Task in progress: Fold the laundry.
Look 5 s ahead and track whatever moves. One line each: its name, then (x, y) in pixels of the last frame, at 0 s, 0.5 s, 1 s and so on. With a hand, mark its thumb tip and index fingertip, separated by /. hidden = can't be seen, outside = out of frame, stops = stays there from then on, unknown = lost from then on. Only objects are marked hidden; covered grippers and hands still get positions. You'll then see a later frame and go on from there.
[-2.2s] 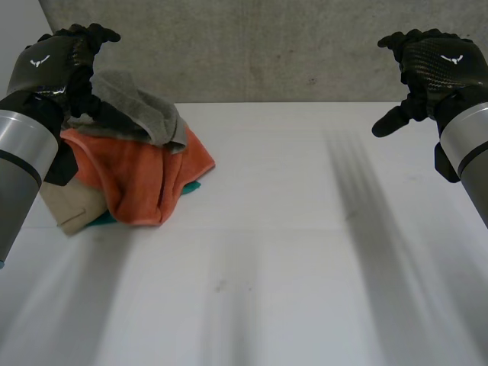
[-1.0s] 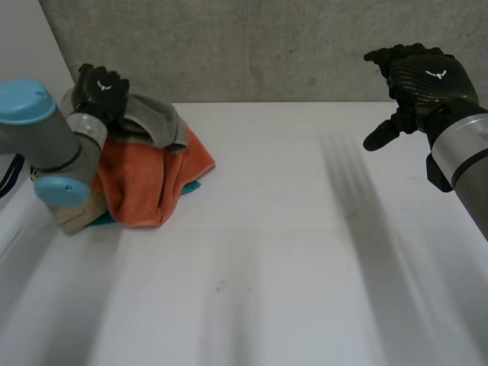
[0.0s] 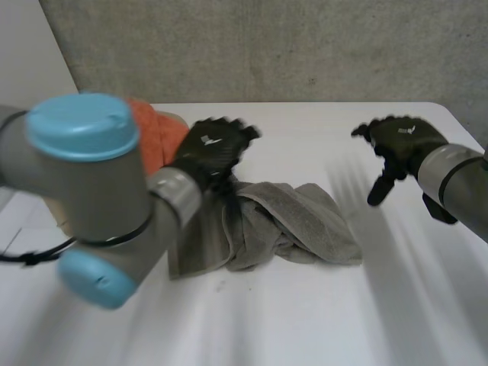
gray towel: (253, 217) (253, 217) (263, 213) (275, 128) (281, 98) (279, 154) (278, 187) (283, 184) (316, 178) (324, 75) (309, 137)
left robot hand: (235, 200)/(258, 134) (218, 261)/(226, 198) (219, 191)/(223, 165) (180, 75)/(189, 62) (157, 48)/(169, 33) (158, 153)/(173, 115) (159, 215)/(176, 167) (167, 201)/(176, 175) (136, 160)/(147, 138) outside (200, 183)/(209, 159)
right robot hand: (371, 201)/(354, 133) (342, 268)/(323, 217) (360, 204)/(349, 177) (404, 79)/(398, 66) (425, 45)/(419, 37) (409, 147)/(398, 129) (400, 209)/(386, 185) (404, 204)/(391, 181) (471, 147)/(468, 112) outside (418, 174)/(422, 149)

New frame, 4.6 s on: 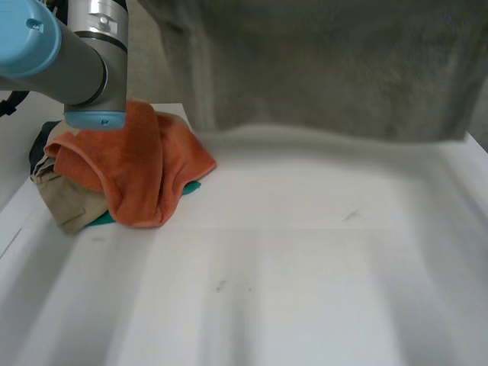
gray towel: (324, 50) (305, 159) (304, 174) (304, 190) (303, 206) (305, 207) (324, 210) (328, 213) (315, 214) (291, 209) (291, 215)
left robot hand: outside (200, 183)/(209, 159) (195, 181)/(202, 159) (190, 179)/(195, 159) (185, 157)/(199, 117) (191, 192)/(211, 140) (183, 200)/(205, 140) (183, 199)/(205, 134) (191, 193)/(214, 125) (188, 199)/(212, 127) (263, 179)/(287, 103)
right robot hand: outside (418, 174)/(422, 149) (420, 168)/(418, 143) (422, 163)/(415, 137) (428, 171)/(408, 119) (454, 217)/(442, 197) (340, 203)/(327, 183) (308, 205)/(290, 170) (367, 206)/(345, 158) (268, 215)/(250, 189) (336, 200)/(326, 133)

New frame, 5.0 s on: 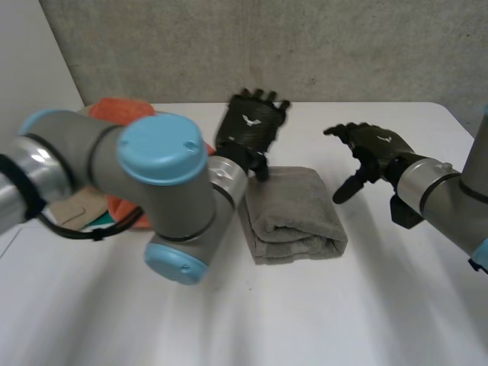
gray towel: (291, 215) (288, 216) (287, 217) (288, 212) (371, 170) (435, 157) (446, 158) stops
orange towel: (131, 159) (131, 159) (131, 159) (131, 159) (131, 159) (131, 159) (131, 159) (145, 146) (264, 220) (286, 238) (283, 236)
left robot hand: (263, 179)/(287, 103) (259, 218)/(278, 149) (278, 219)/(317, 146) (289, 211)/(342, 134) (286, 203)/(340, 124) (287, 203)/(341, 123) (176, 146)/(196, 74) (141, 118)/(152, 81) (231, 191)/(248, 149) (201, 220)/(217, 179) (198, 226)/(212, 192)
right robot hand: (336, 200)/(326, 133) (338, 218)/(321, 159) (328, 243)/(315, 185) (317, 229)/(310, 186) (395, 169)/(396, 144) (461, 162)/(474, 142) (412, 171)/(398, 116) (390, 216)/(357, 155) (396, 211)/(374, 144) (395, 266)/(355, 205) (374, 266)/(343, 226)

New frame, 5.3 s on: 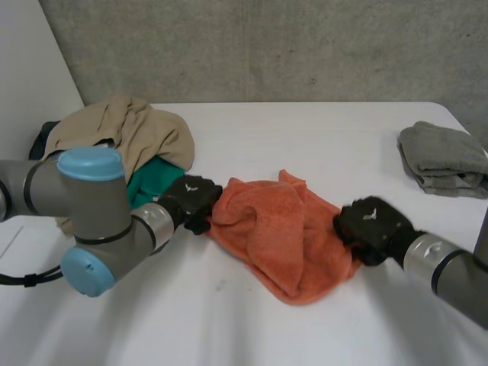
orange towel: (282, 235) (293, 155) (300, 103) (291, 158) (282, 183) (287, 174) (275, 162) (275, 157) (291, 154) (286, 124) (282, 107)
left robot hand: (206, 229)/(219, 198) (177, 109)/(188, 88) (160, 43)/(170, 27) (188, 170)/(198, 144) (193, 198)/(210, 164) (186, 137)/(198, 104) (178, 114)/(187, 84) (160, 131)/(166, 108) (153, 161)/(163, 138) (156, 143)/(167, 118) (155, 139)/(169, 109)
right robot hand: (358, 255)/(338, 229) (410, 131)/(398, 108) (440, 56)/(432, 34) (394, 159)/(379, 129) (412, 207)/(391, 153) (362, 244)/(344, 188) (316, 216)/(315, 167) (411, 182)/(407, 158) (450, 141)/(438, 121) (438, 119)/(430, 97) (429, 110)/(424, 88)

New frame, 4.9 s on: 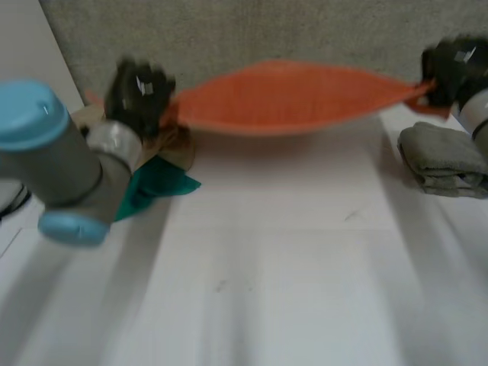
orange towel: (282, 99) (280, 140) (278, 181) (278, 186) (282, 216) (298, 226) (299, 221) (301, 217) (300, 213) (299, 209) (297, 206)
left robot hand: (158, 130)/(171, 101) (145, 175)/(161, 141) (133, 220)/(152, 180) (127, 222)/(144, 193) (103, 248)/(122, 218) (130, 214)/(143, 186) (151, 203)/(169, 161) (172, 192)/(194, 136) (173, 179)/(193, 124) (174, 165)/(191, 112) (175, 152)/(190, 101)
right robot hand: (429, 101)/(424, 79) (431, 146)/(424, 125) (433, 191)/(425, 171) (442, 198)/(432, 178) (476, 223)/(459, 204) (463, 218)/(444, 197) (449, 207)/(426, 168) (435, 195)/(407, 139) (423, 183)/(404, 127) (412, 171)/(402, 116) (401, 159)/(399, 104)

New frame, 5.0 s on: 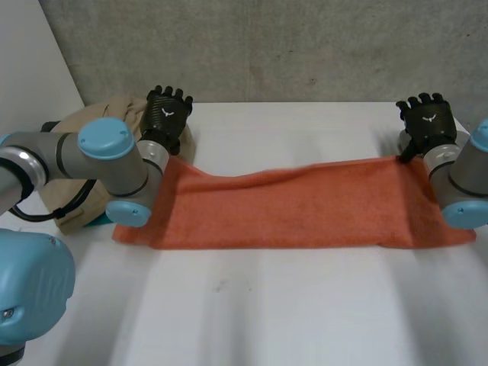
orange towel: (297, 206) (303, 210) (320, 212) (317, 214) (302, 216) (287, 218) (282, 220) (266, 220) (256, 223) (255, 225) (249, 226)
left robot hand: (175, 152)/(190, 101) (166, 168)/(183, 103) (171, 190)/(188, 122) (163, 187)/(181, 114) (186, 197)/(204, 133) (210, 207)/(227, 152) (203, 221)/(219, 172) (168, 218)/(182, 156) (207, 199)/(221, 127) (228, 230)/(239, 166) (211, 204)/(233, 136)
right robot hand: (401, 159)/(399, 104) (441, 205)/(422, 149) outside (376, 155)/(356, 126) (364, 196)/(342, 158) (352, 237)/(329, 189) (359, 249)/(337, 208) (278, 243)/(260, 219) (270, 223)/(253, 173) (299, 234)/(279, 171) (291, 241)/(262, 180)

